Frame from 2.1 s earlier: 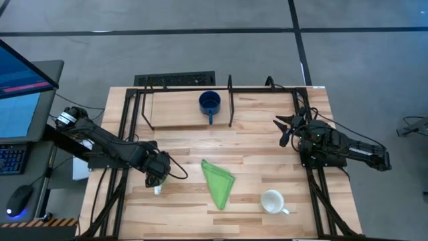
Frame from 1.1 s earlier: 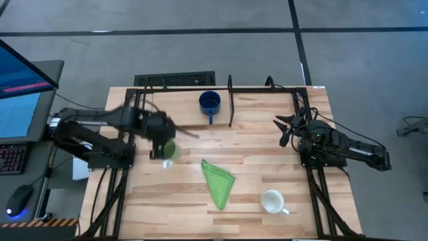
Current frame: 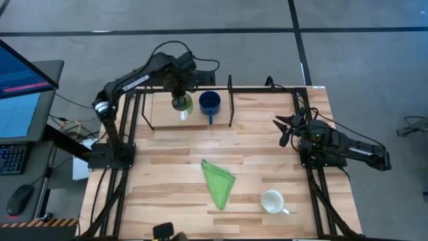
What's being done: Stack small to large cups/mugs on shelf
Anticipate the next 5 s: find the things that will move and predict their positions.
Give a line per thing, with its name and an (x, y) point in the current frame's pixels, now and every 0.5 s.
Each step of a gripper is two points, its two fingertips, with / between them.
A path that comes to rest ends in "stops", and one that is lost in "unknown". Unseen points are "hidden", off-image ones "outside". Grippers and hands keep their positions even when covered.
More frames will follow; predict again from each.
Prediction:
robot's left gripper: (181, 95)/(181, 95) (184, 93)/(184, 93) (185, 94)/(185, 94) (185, 97)/(185, 97) stops

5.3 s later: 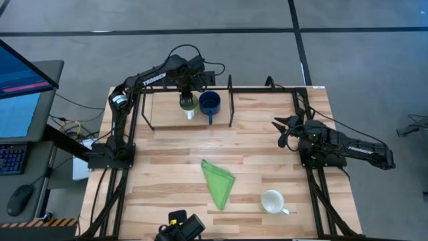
robot's left gripper: (187, 95)/(188, 99) (186, 93)/(187, 102) (186, 89)/(187, 97) (190, 82)/(191, 90) (179, 76)/(175, 88) (167, 88)/(165, 100) (148, 94)/(153, 105) (148, 104)/(153, 113) (150, 105)/(155, 113) stops
robot's right gripper: (272, 122)/(275, 118) (272, 122)/(275, 118) (272, 122)/(275, 118) (272, 122)/(275, 118) (272, 122)/(275, 118) (271, 124)/(273, 120) (271, 124)/(273, 120) (270, 126)/(272, 122) (271, 132)/(272, 127) (272, 140)/(271, 134) (266, 161)/(264, 155)

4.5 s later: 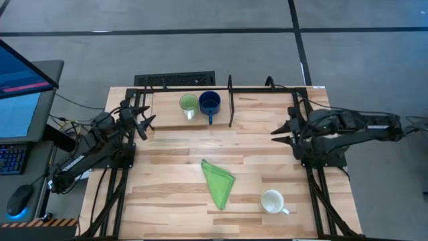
robot's right gripper: (272, 140)/(271, 134) (266, 161)/(264, 155) (260, 168)/(258, 162) (248, 166)/(247, 159) (261, 178)/(260, 165) (268, 187)/(269, 174) (268, 193)/(269, 180) (270, 194)/(272, 181) (266, 194)/(269, 181) (266, 194)/(269, 181) (263, 189)/(267, 179)

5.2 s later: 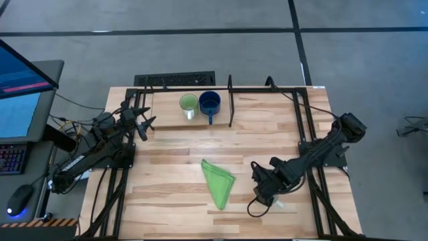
plain white mug: (268, 195) (255, 184) (238, 173) (219, 162) (200, 151) (197, 151) stops
robot's right gripper: (263, 185)/(265, 181) (256, 175)/(256, 174) (234, 156)/(234, 155) (217, 143)/(217, 142) (202, 141)/(203, 140) (199, 143)/(200, 142) (200, 145)/(201, 142) (199, 146)/(201, 141) (201, 148)/(204, 138) (202, 129)/(206, 117) (222, 107)/(226, 92)

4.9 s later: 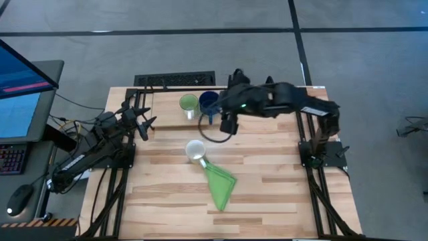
robot's left gripper: (151, 108)/(156, 116) (151, 108)/(156, 116) (151, 108)/(156, 116) (151, 108)/(156, 115) (151, 108)/(156, 115) (152, 107)/(157, 115) (155, 110)/(157, 119) (171, 115)/(174, 124) (186, 129)/(190, 138) (189, 132)/(192, 141) (188, 133)/(192, 142)
robot's right gripper: (217, 110)/(221, 96) (249, 96)/(256, 82) (265, 109)/(271, 96) (275, 104)/(283, 94) (277, 104)/(284, 95) (276, 109)/(283, 100) (274, 111)/(281, 103) (274, 110)/(281, 102) (272, 112)/(280, 105) stops

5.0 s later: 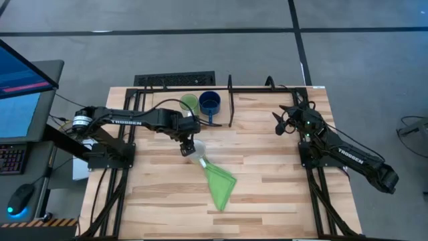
robot's left gripper: (188, 133)/(192, 142) (188, 135)/(191, 144) (188, 137)/(192, 146) (189, 137)/(192, 146) (194, 136)/(197, 145) (193, 136)/(197, 145) (192, 137)/(195, 145) (193, 140)/(194, 142) (193, 141)/(194, 143) stops

